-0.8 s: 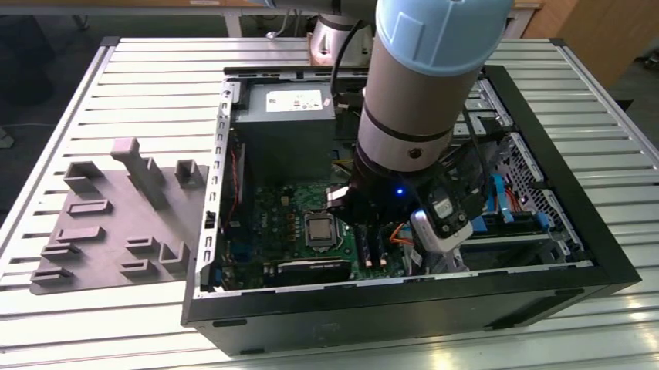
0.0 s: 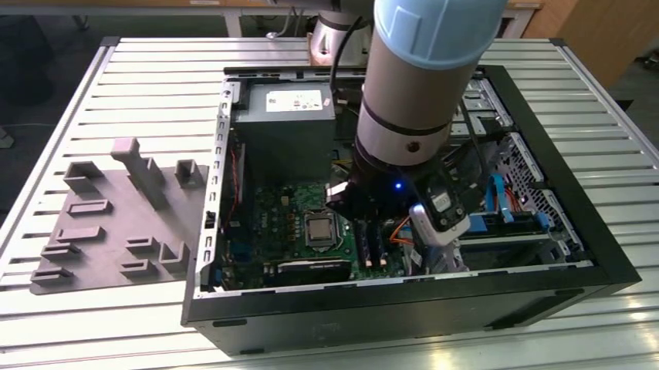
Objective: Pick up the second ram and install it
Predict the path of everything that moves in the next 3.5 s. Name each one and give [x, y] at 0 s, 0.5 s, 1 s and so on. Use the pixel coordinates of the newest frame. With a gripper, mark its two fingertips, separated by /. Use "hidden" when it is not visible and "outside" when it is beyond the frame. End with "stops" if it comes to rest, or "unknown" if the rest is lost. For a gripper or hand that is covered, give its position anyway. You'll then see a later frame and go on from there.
gripper: [371, 231]/[371, 231] [371, 228]/[370, 228] [370, 226]/[370, 226] [370, 223]/[369, 223] [369, 220]/[369, 220] [369, 218]/[368, 218] stops

